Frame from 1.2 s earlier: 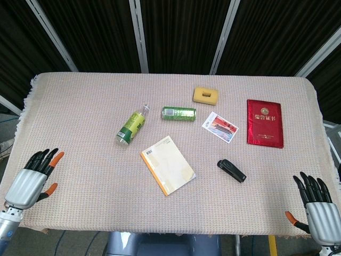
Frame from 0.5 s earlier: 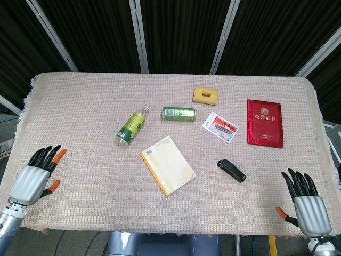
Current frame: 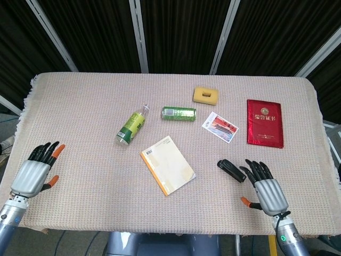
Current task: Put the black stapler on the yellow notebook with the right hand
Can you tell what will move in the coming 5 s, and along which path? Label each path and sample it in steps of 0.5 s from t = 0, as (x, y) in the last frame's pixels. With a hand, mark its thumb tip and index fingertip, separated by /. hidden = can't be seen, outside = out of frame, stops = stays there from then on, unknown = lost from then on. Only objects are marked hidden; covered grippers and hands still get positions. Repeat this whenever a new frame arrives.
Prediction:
black stapler: (232, 171) (232, 171) (232, 171) (232, 171) (232, 171) (232, 170) (233, 169) (231, 168) (221, 168) (198, 173) (179, 173)
left robot hand: (58, 176)/(64, 145) (59, 177)/(66, 146) (63, 177)/(70, 147) (63, 176)/(71, 146) (64, 175)/(71, 146) (64, 175)/(72, 147) (63, 175)/(71, 146) (63, 175)/(71, 146) (64, 175)/(71, 146) (64, 175)/(72, 145) (62, 174)/(69, 144)
right robot hand: (241, 198)/(240, 167) (226, 195)/(221, 164) (228, 186)/(224, 157) (224, 182)/(220, 154) (224, 178)/(221, 152) (231, 178)/(228, 156) (233, 176)/(234, 163) (231, 174)/(235, 165) (221, 174)/(226, 165) (198, 179)/(203, 170) (180, 178)/(183, 169)

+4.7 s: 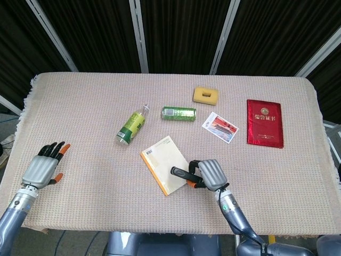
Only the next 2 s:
black stapler: (186, 175) (174, 171) (169, 167) stops
right robot hand: (187, 181)/(191, 172) (175, 177)/(178, 167) (170, 173)/(174, 165) (177, 175)/(175, 151) (223, 169)/(224, 136)

